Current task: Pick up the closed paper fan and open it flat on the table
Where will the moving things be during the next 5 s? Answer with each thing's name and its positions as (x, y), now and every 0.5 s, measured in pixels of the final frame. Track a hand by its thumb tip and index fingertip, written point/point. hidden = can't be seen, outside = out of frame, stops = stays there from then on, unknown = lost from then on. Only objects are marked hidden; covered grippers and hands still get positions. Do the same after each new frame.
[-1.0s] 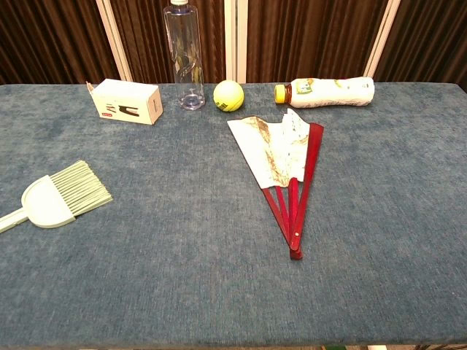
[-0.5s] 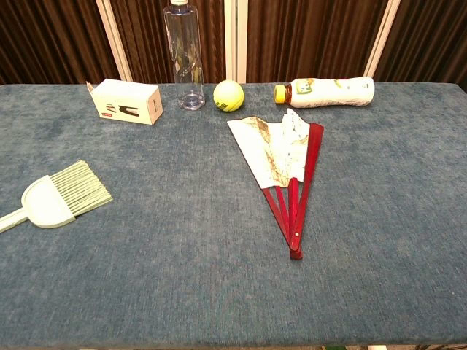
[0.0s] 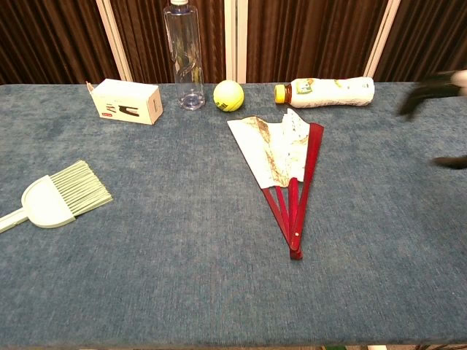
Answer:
paper folding fan with red ribs: (280, 163) (280, 163) (274, 163) (258, 160) (227, 139) (193, 93) (159, 64) (147, 47) (152, 42) (163, 43) (178, 50)
left robot hand: outside outside outside outside outside (144, 132)/(140, 75) (159, 122)/(146, 79) (162, 94)/(139, 67) (152, 70)/(129, 55) (146, 66)/(124, 53) (136, 59)/(116, 45)
right robot hand: (432, 161)/(406, 119) (337, 175)/(317, 141) (307, 179)/(289, 152) (281, 160)/(272, 157) (249, 127)/(238, 121) (210, 76)/(197, 63) (177, 36)/(168, 19) (158, 15)/(156, 0) (159, 10)/(160, 0) (163, 9)/(166, 0) (177, 7)/(182, 0)

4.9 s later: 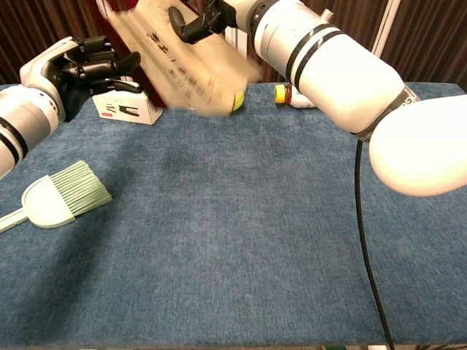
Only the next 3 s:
paper folding fan with red ribs: (175, 49) (190, 56) (217, 49) (229, 47) (218, 102) (219, 154) (228, 176)
left robot hand: (139, 57)/(118, 44) (125, 69)/(107, 48) (85, 69)/(70, 51) (62, 76)/(50, 64) (81, 127)/(71, 108) (88, 175)/(119, 108) (49, 143)/(73, 66)
right robot hand: (172, 9)/(177, 0) (198, 1)/(206, 0) (260, 0)/(270, 0) (309, 4)/(316, 0) (334, 80)/(314, 66) (368, 163)/(328, 91) (429, 130)/(404, 63)

